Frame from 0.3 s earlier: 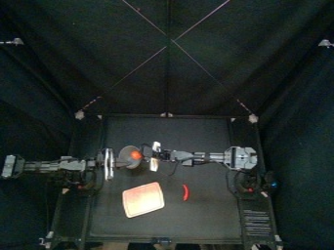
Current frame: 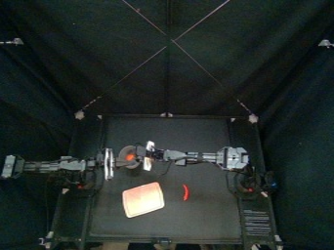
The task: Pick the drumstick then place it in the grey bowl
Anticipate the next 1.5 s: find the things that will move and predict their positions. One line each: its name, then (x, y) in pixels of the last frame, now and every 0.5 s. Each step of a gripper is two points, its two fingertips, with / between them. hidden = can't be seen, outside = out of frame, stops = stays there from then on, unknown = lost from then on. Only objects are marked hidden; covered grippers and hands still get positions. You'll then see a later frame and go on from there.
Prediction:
right gripper: (133, 152)/(132, 161) (141, 152)/(140, 162) (160, 154)/(159, 163) (170, 154)/(169, 163)

